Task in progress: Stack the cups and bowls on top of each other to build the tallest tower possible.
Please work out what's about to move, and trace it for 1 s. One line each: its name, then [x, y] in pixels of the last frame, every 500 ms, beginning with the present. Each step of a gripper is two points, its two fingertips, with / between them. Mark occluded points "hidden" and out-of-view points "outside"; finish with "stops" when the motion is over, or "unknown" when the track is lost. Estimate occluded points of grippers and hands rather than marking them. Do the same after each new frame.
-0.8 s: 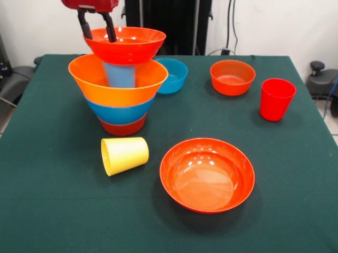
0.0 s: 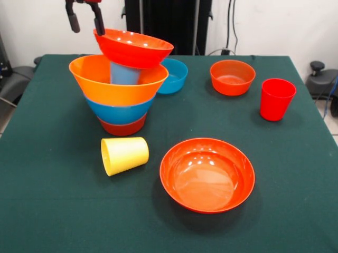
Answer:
gripper: [99, 35]/[81, 32] [96, 28]/[77, 25] [112, 6]/[91, 3]

